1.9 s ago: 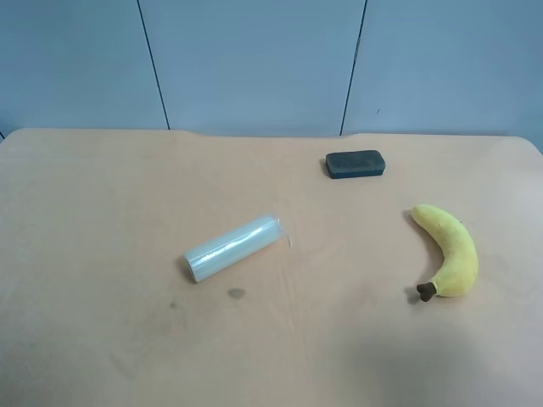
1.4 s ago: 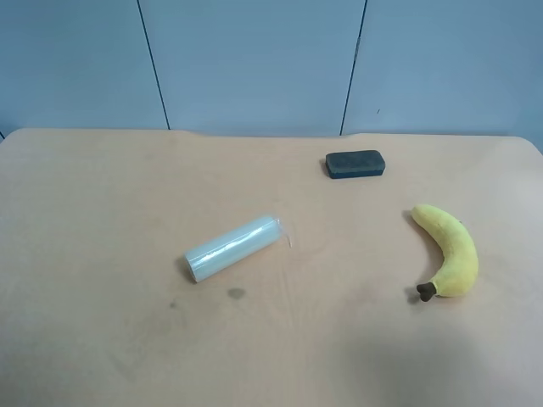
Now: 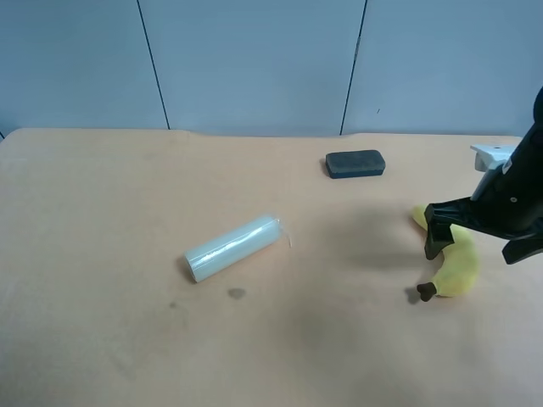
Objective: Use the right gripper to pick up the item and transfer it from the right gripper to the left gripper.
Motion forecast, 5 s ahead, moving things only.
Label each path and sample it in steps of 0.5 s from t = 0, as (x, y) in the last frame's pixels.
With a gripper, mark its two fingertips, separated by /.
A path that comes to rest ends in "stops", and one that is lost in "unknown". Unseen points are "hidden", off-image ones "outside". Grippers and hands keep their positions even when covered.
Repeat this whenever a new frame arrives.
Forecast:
yellow plush banana: (452, 249) (452, 249) (446, 249) (446, 227) (407, 184) (322, 178) (239, 193) (168, 224) (141, 226) (108, 226) (89, 228)
left gripper: outside outside outside outside outside outside outside outside (44, 199)/(3, 253) (55, 192)/(10, 246) (50, 198)/(19, 234)
right gripper: (430, 258)/(507, 262) (416, 275)/(486, 279) (423, 280)/(468, 283) (442, 257)/(475, 256) (409, 217)/(438, 213) (340, 215)/(364, 205) (278, 236)/(296, 219) (233, 270)/(244, 245) (208, 273)/(220, 248) (173, 274)/(188, 250) (152, 274)/(169, 250)

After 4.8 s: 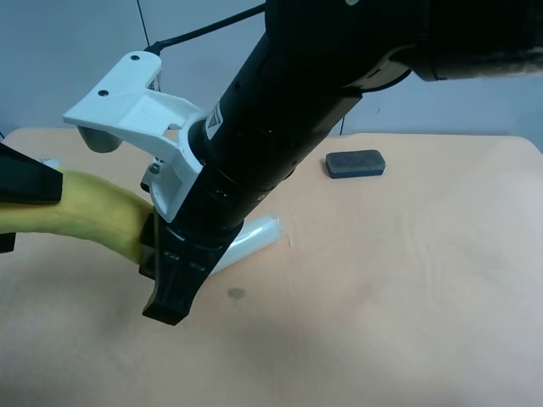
yellow plush banana: (92, 226) (88, 230) (94, 231) (96, 231) (96, 231) (96, 231) (96, 231) (96, 232) (96, 234) (96, 235) (102, 217)
left gripper: (61, 188)/(14, 242) (43, 204)/(23, 229) (42, 203)/(22, 228) (42, 203)/(22, 228) (42, 203)/(22, 228) (42, 203)/(22, 228) (42, 203)/(22, 228) (42, 205)/(22, 230) (42, 207)/(22, 231) (42, 207)/(22, 232) (52, 191)/(30, 214)
right gripper: (154, 275)/(171, 251) (150, 279)/(170, 248) (149, 300)/(182, 238) (202, 286)/(227, 225) (312, 343)/(333, 266) (415, 333)/(457, 271) (508, 334)/(541, 277) outside outside outside outside

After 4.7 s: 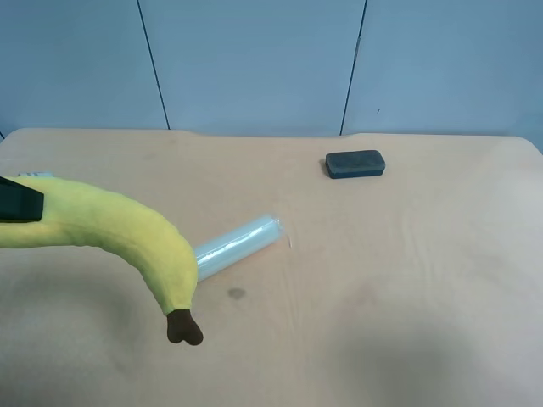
yellow plush banana: (96, 235) (106, 203) (116, 171) (126, 160) (130, 173) (116, 177) (111, 179) stops
left gripper: (42, 208)/(22, 232) (59, 178)/(37, 199) (76, 149)/(51, 165) (92, 141)/(70, 154) (107, 150)/(84, 164) (114, 124)/(70, 157) (83, 74)/(25, 116) outside outside outside outside

